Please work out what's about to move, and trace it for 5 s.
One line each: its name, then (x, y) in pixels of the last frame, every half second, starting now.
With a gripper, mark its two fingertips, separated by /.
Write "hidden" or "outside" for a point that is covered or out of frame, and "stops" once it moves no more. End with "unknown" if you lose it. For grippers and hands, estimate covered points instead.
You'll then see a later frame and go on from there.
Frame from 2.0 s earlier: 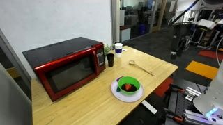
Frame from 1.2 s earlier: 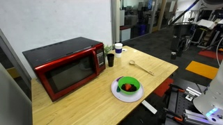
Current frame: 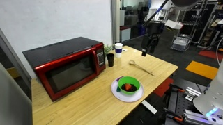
gripper: (151, 53)/(144, 55) (141, 44)/(133, 47) (139, 44)/(131, 47) (136, 43)/(128, 46) (121, 47)/(111, 51) (111, 50)/(101, 54) (106, 52)/(98, 56) (103, 54)/(94, 59) (101, 53)/(92, 57) (100, 52)/(91, 56) (99, 53)/(92, 56)

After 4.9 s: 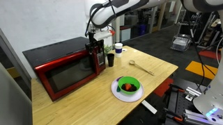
red microwave door: (70, 73) (70, 73) (70, 74) (71, 75) (72, 77) (73, 78) (73, 80) (74, 82) (74, 81) stops
gripper: (99, 53)/(92, 56) (97, 56)/(94, 58) (97, 57)/(94, 58) (99, 59)/(96, 60) (102, 62)/(99, 63) (104, 68)/(96, 71) (104, 69)/(90, 74) (104, 62)/(86, 66) (111, 46)/(96, 50) (114, 33)/(102, 37) (113, 36)/(102, 39)

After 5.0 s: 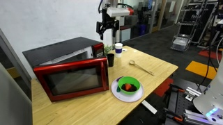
red microwave door: (74, 80) (74, 80) (74, 80) (73, 84) (71, 89) (69, 93) stops
gripper: (113, 36)/(102, 39) (107, 46)/(97, 50) (101, 56)/(91, 61) (98, 62)/(88, 69) (96, 69)/(87, 79) (92, 72)/(84, 84) (90, 72)/(83, 84) (89, 70)/(83, 81) (86, 63)/(75, 70) (89, 67)/(76, 71) (93, 69)/(79, 70)

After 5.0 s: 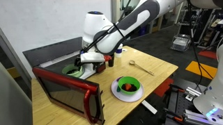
gripper: (93, 69)/(79, 70) (96, 67)/(83, 66) (94, 68)/(82, 66) (91, 70)/(79, 68) (88, 72)/(76, 70) (86, 72)/(75, 69) (86, 72)/(75, 69) (86, 72)/(75, 69) (87, 72)/(76, 68) (88, 71)/(77, 67) (85, 72)/(75, 67)

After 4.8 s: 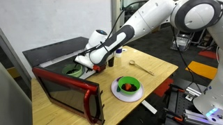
pale green bowl with dark beans: (72, 71) (72, 71) (72, 71) (72, 71) (72, 71) (71, 71) (71, 72) (70, 73) (70, 75) (73, 76) (76, 77)
gripper: (86, 72)/(76, 67) (84, 72)/(74, 67) (83, 73)/(74, 67) (84, 73)/(74, 68) (81, 73)/(77, 71) (79, 73)/(78, 72) (79, 74)/(78, 73) (77, 76)/(76, 76) (78, 80)/(77, 79) (81, 83)/(80, 82) (84, 84)/(83, 83)

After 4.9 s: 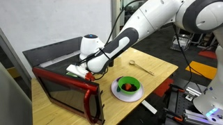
pale green bowl with dark beans: (76, 77) (79, 78) (82, 79) (84, 80) (88, 81) (92, 83) (95, 83) (98, 80) (100, 74) (101, 72) (100, 75)
gripper: (84, 84)/(83, 83) (87, 85)/(86, 84) (91, 87)/(90, 87) (95, 88)/(94, 88) (99, 89)/(98, 88) (103, 89)/(102, 88) (106, 87)/(105, 86) (108, 83)/(107, 82) (111, 78)/(109, 77) (112, 75)/(111, 74) (110, 77)/(109, 77)

